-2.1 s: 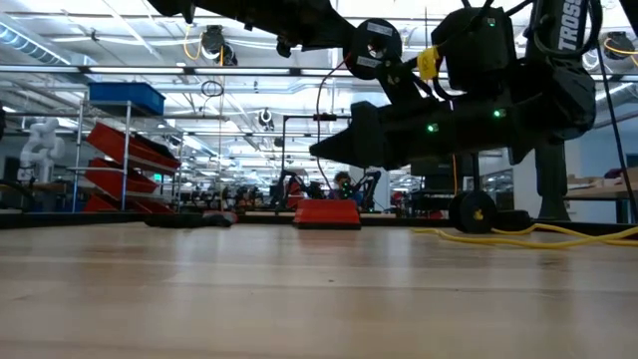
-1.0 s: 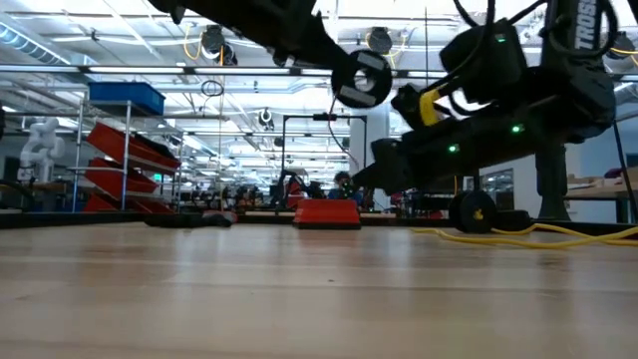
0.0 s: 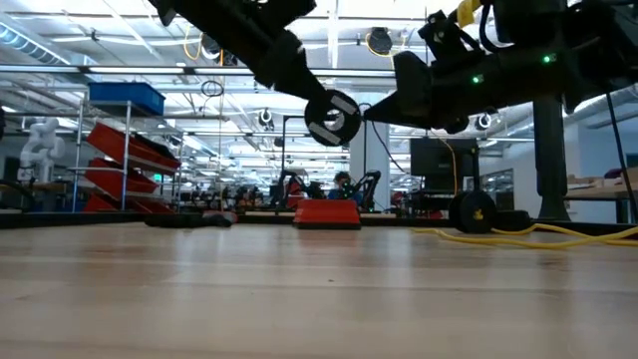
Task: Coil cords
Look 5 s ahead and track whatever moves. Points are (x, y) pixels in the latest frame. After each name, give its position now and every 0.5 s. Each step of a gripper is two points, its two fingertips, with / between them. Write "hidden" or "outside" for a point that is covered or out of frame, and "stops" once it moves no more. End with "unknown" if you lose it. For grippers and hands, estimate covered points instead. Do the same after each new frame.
black wire spool: (333, 118) (347, 125) (352, 115) (361, 98) (359, 108) (356, 119) (362, 113) (368, 106) (372, 101) stops
thin red wire: (370, 124) (354, 117) (349, 108) (354, 99) (329, 125) (304, 153) (308, 151) (312, 149) stops
robot's left gripper: (331, 97)/(331, 97) (345, 104)/(346, 104) (349, 87)/(350, 88) (353, 88)/(354, 89) (359, 84)/(359, 84) (353, 99)/(354, 99) (359, 93)/(360, 93) (364, 85)/(365, 85) (365, 82)/(366, 82) stops
robot's right gripper: (369, 117)/(369, 117) (354, 102)/(354, 102) (355, 99)/(355, 99) (357, 96)/(359, 97) (361, 109)/(362, 110) (365, 128)/(367, 128) (341, 174)/(345, 177) (289, 205)/(294, 207) (300, 213)/(305, 214) (295, 208)/(299, 210) (290, 203)/(293, 204)

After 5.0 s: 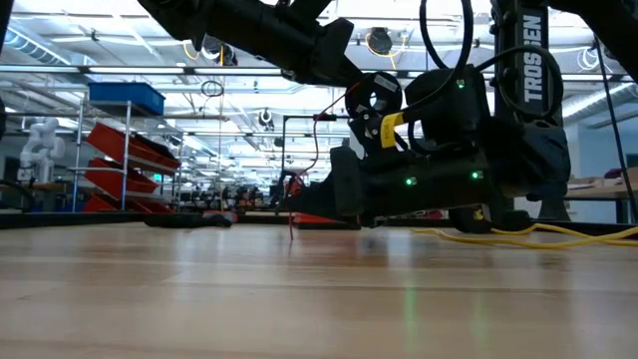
black wire spool: (374, 99) (374, 103) (354, 103) (326, 111) (330, 123) (350, 117) (367, 92) (361, 126) (346, 153) (343, 179) (340, 206)
thin red wire: (317, 148) (326, 144) (338, 145) (358, 139) (360, 120) (349, 108) (361, 100) (363, 138) (349, 165) (345, 187) (340, 209)
robot's left gripper: (366, 80)/(367, 80) (368, 80)/(369, 80) (354, 78)/(354, 78) (325, 89)/(325, 89) (322, 115)/(322, 116) (346, 99)/(346, 100) (360, 72)/(360, 72) (357, 105)/(357, 105) (345, 134)/(345, 134) (336, 191)/(336, 192) (333, 213)/(333, 214)
robot's right gripper: (290, 203)/(293, 204) (301, 221)/(301, 221) (348, 217)/(348, 217) (385, 185)/(385, 185) (375, 127)/(375, 127) (334, 116)/(334, 116) (342, 129)/(342, 129) (373, 163)/(373, 163) (360, 180)/(360, 180) (364, 205)/(364, 205) (370, 224)/(372, 220)

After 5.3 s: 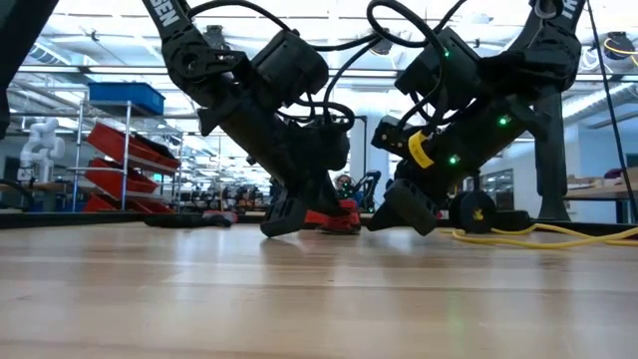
robot's left gripper: (333, 216)/(330, 224) (332, 221)/(325, 239) (328, 187)/(321, 210) (299, 76)/(300, 87) (224, 40)/(227, 39) (184, 58)/(185, 51) (172, 67)/(173, 59) (173, 78)/(174, 71) stops
robot's right gripper: (372, 225)/(374, 222) (374, 225)/(377, 221) (375, 218)/(377, 214) (381, 66)/(382, 66) outside (532, 5)/(526, 9) (522, 26)/(517, 28) (512, 61)/(512, 62) (505, 93)/(505, 93) stops

